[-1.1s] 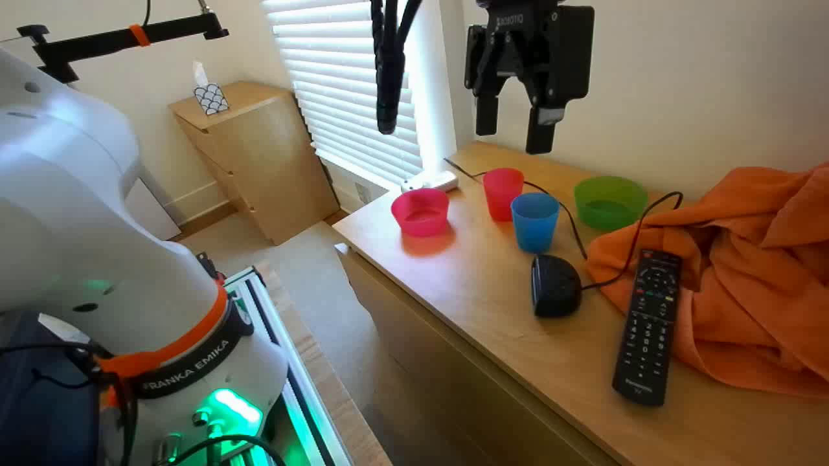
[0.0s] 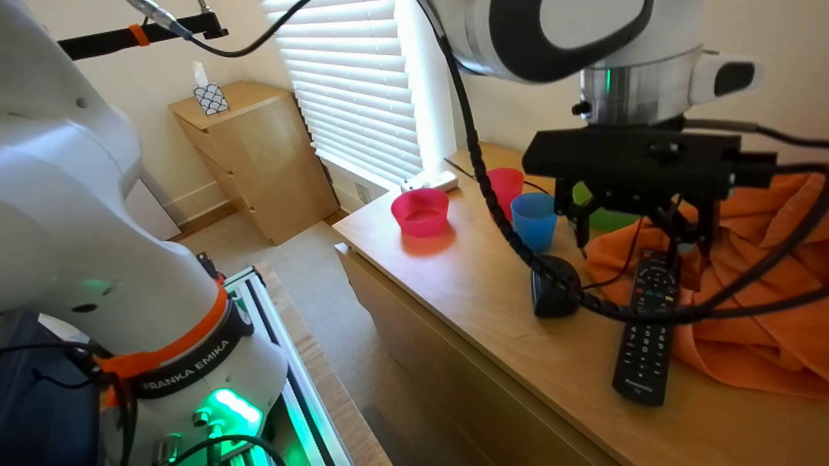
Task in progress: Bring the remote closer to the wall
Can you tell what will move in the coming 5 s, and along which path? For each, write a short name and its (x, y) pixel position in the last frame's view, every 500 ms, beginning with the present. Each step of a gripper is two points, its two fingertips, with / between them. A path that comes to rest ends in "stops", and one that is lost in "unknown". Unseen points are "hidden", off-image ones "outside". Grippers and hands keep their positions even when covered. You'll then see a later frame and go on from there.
black remote control: (648, 326) (648, 326) (648, 326) (647, 320) (645, 292) (639, 261) (578, 195) (607, 137) (641, 139) (630, 169) (627, 165)
gripper: (668, 262)/(586, 245) (704, 331)/(616, 302) (673, 342)/(592, 316) (672, 385)/(596, 355) (668, 389)/(617, 371) (664, 308)/(610, 304) (605, 229)/(560, 238) (665, 144)/(628, 169) (700, 143)/(666, 170) (675, 177)/(650, 202) (675, 169)/(653, 193)

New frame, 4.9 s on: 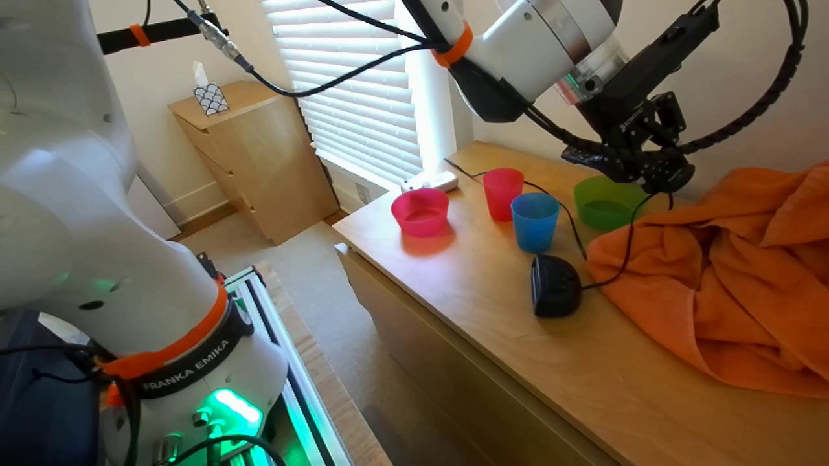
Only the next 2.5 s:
black remote control: (630, 166) (619, 161) (608, 157) (612, 165) (619, 174) (626, 183)
gripper: (679, 167)/(655, 191) (673, 143)/(652, 169) (658, 143)/(637, 171) (656, 185)/(633, 209) (671, 184)/(649, 207) (671, 179)/(638, 218)

